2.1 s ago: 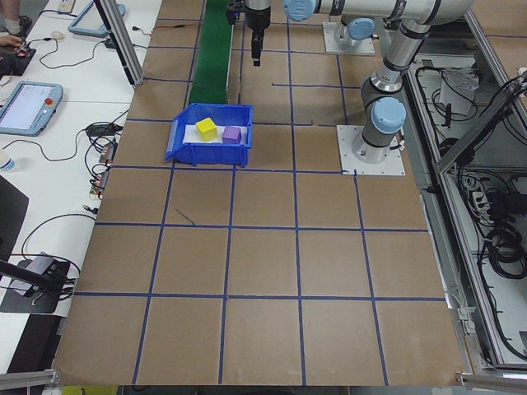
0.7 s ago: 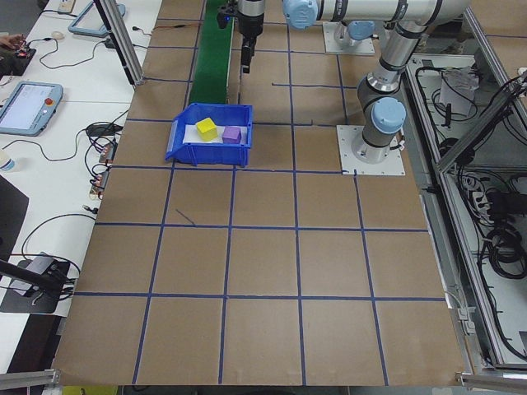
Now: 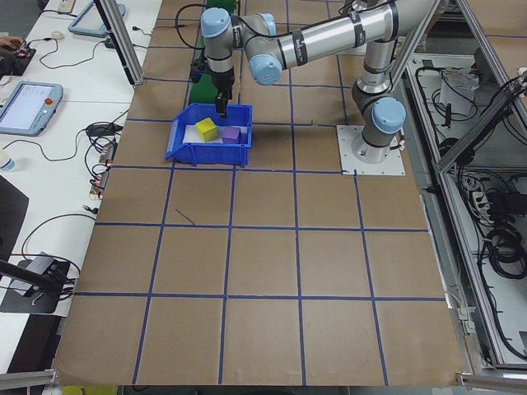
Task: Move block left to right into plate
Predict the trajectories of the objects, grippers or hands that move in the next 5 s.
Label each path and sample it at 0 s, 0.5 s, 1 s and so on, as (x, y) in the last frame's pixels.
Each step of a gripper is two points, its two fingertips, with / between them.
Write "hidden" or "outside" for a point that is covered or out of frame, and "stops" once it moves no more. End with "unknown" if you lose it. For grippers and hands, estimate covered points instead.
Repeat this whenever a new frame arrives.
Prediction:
purple block: (231, 135) (231, 135) (231, 135) (231, 135) (219, 111) (207, 87) (205, 84) (204, 81) (205, 81) (207, 81) hidden
robot's left gripper: (224, 116)/(229, 99) (223, 132)/(228, 115) (230, 139)/(235, 122) (234, 140)/(235, 136) (221, 128)/(221, 125) (209, 90)/(210, 88) (204, 82)/(206, 80) (205, 89)/(208, 79) (206, 93)/(210, 77) (194, 84)/(198, 67) (187, 114)/(194, 97)

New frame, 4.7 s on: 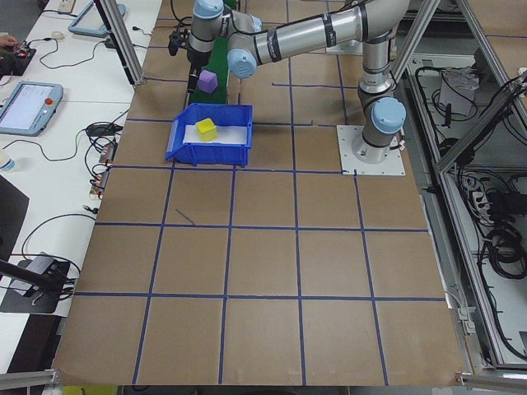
purple block: (207, 81) hidden hidden hidden hidden (211, 56) (211, 52) (212, 48) hidden hidden hidden
yellow block: (206, 129) (206, 129) (206, 129) (206, 129) (206, 129) (206, 129) (206, 130) (206, 130) (202, 114) (198, 95) (196, 83)
robot's left gripper: (191, 92)/(195, 76) (187, 124)/(194, 106) (195, 132)/(189, 113) (201, 131)/(189, 115) (201, 128)/(188, 112) (205, 132)/(192, 116) (208, 135)/(196, 120) (204, 132)/(203, 130) (201, 128)/(199, 125) (192, 103)/(190, 100) (199, 74)/(198, 71)
robot's right gripper: outside outside outside outside outside outside (228, 0)/outside outside outside outside (218, 0)/outside

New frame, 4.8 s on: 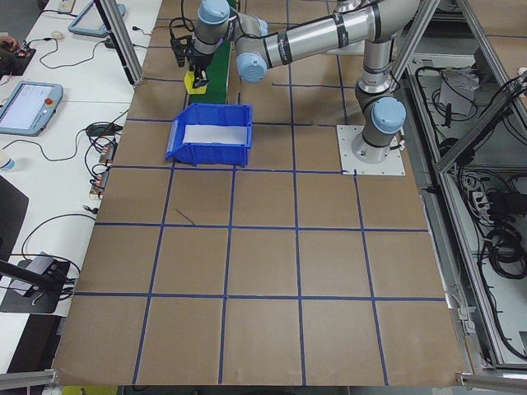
yellow block: (195, 82) (199, 84) (202, 86) (204, 85) (205, 81) (205, 77) (206, 72) (207, 67) (207, 63) (208, 59) (209, 54)
robot's left gripper: (194, 82)/(193, 79) (204, 74)/(203, 71) (204, 91)/(200, 74) (204, 91)/(200, 73) (211, 77)/(208, 59) (233, 74)/(234, 56) (248, 76)/(248, 58) (249, 77)/(249, 59) (250, 77)/(250, 60) stops
robot's right gripper: outside (218, 2)/outside (217, 6)/(222, 0) (214, 14)/(220, 8) (213, 20)/(218, 14) (216, 21)/(218, 19) (216, 16)/(218, 14) (221, 2)/outside outside outside outside

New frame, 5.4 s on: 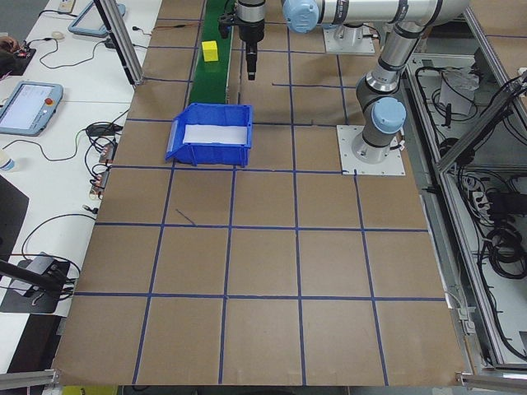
yellow block: (210, 51) (210, 47) (211, 42) (212, 38) (213, 34) (213, 29) (214, 26) (215, 23) (215, 19) (215, 13) hidden
robot's left gripper: (251, 79)/(251, 63) (253, 76)/(253, 60) (253, 69)/(255, 53) (253, 70)/(256, 53) stops
robot's right gripper: outside outside outside (219, 5)/outside (216, 10)/(217, 5) (214, 18)/(215, 12) (212, 23)/(213, 16) (213, 24)/(214, 18) (216, 25)/(216, 22) (216, 14)/(217, 11) outside

